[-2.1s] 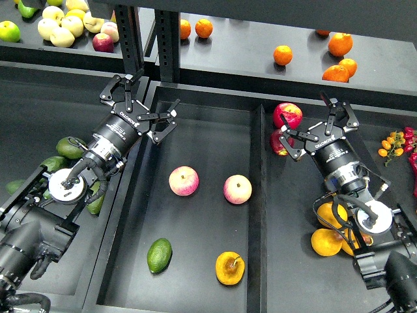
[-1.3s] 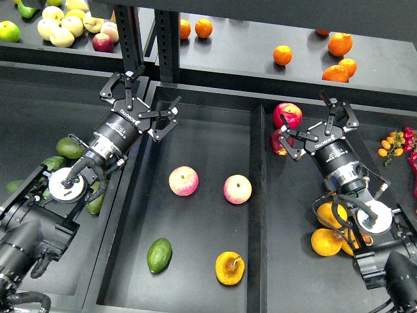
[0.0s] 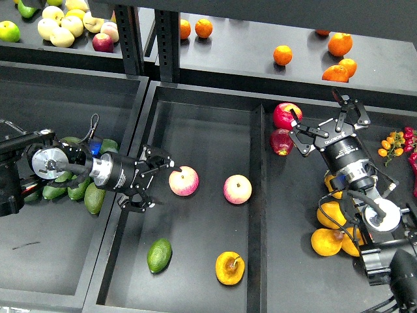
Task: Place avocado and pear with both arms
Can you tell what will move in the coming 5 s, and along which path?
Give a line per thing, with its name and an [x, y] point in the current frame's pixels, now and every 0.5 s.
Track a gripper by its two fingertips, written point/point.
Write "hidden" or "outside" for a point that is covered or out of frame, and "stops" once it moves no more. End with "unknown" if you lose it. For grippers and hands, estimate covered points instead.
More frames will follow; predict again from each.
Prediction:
green avocado: [159, 255] [159, 255] [159, 255] [156, 259] [153, 263] [154, 259] [144, 226] [122, 204] [84, 215] [76, 220] [75, 221]
robot's left gripper: [175, 171]/[161, 199] [159, 218]/[136, 238] [159, 230]/[135, 248] [160, 239]/[136, 257] [157, 253]/[138, 265] [157, 250]/[143, 259] [132, 191]/[119, 201] [63, 192]/[47, 206] [73, 199]/[50, 224] [92, 175]/[75, 204] [168, 104]/[182, 138]
robot's right gripper: [335, 94]/[297, 111] [335, 97]/[298, 114] [335, 96]/[298, 114] [336, 98]/[298, 116] [336, 99]/[298, 116] [336, 103]/[298, 120] [336, 106]/[299, 122] [335, 105]/[298, 122] [336, 104]/[298, 120] stops

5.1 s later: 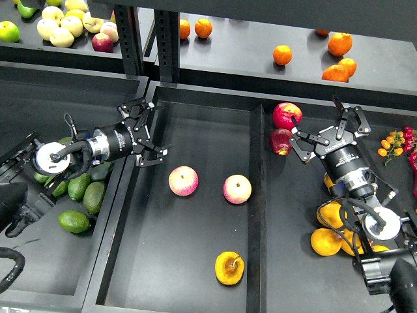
robot's left gripper: [171, 92]/[190, 125] [149, 73]/[179, 102] [148, 78]/[179, 106] [143, 79]/[174, 106] [142, 81]/[174, 108] [144, 82]/[175, 109] [146, 83]/[176, 110] [144, 85]/[175, 112] stops
robot's right gripper: [336, 101]/[298, 118] [307, 103]/[273, 126] [282, 171]/[278, 207] [271, 194]/[278, 229] [249, 215]/[266, 244] [242, 222]/[258, 251] [242, 209]/[256, 238] [220, 182]/[226, 217] [220, 205]/[230, 239] [222, 197]/[237, 229] [228, 199]/[245, 230]

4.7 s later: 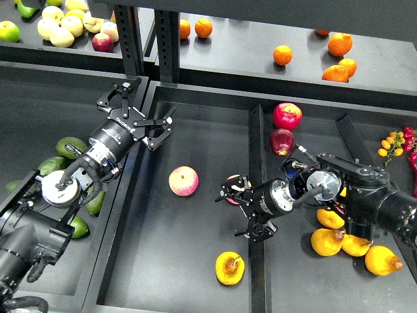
robot's right gripper: [223, 194]/[239, 226] [232, 198]/[249, 229] [250, 176]/[268, 205] [269, 151]/[286, 180] [272, 152]/[290, 180] [272, 199]/[292, 226] [240, 213]/[258, 242] [231, 237]/[250, 267] [230, 251]/[246, 277] [230, 256]/[242, 276] [236, 262]/[240, 270]

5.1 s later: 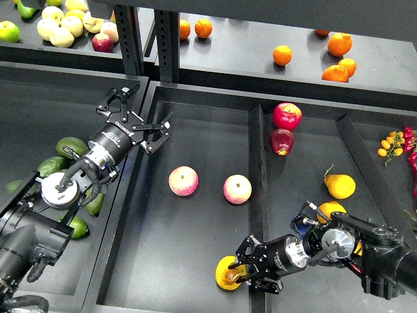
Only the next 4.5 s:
yellow pear: [231, 273] [241, 261] [285, 247] [305, 273] [306, 283] stops
robot's left gripper: [143, 92]/[172, 119] [142, 93]/[172, 120] [143, 93]/[172, 120] [143, 93]/[172, 120] [143, 94]/[172, 120] [144, 94]/[173, 121] [144, 93]/[173, 120] [143, 89]/[173, 116] [151, 92]/[180, 120] [157, 88]/[184, 116]
robot's right gripper: [236, 263]/[239, 270] [249, 256]/[250, 257] [284, 221]/[284, 222] [311, 279]/[312, 281] [320, 253]/[328, 287] [339, 179]/[335, 214] [292, 113]/[268, 140] [304, 98]/[272, 115] [302, 130]/[272, 151] [315, 127]/[284, 147]

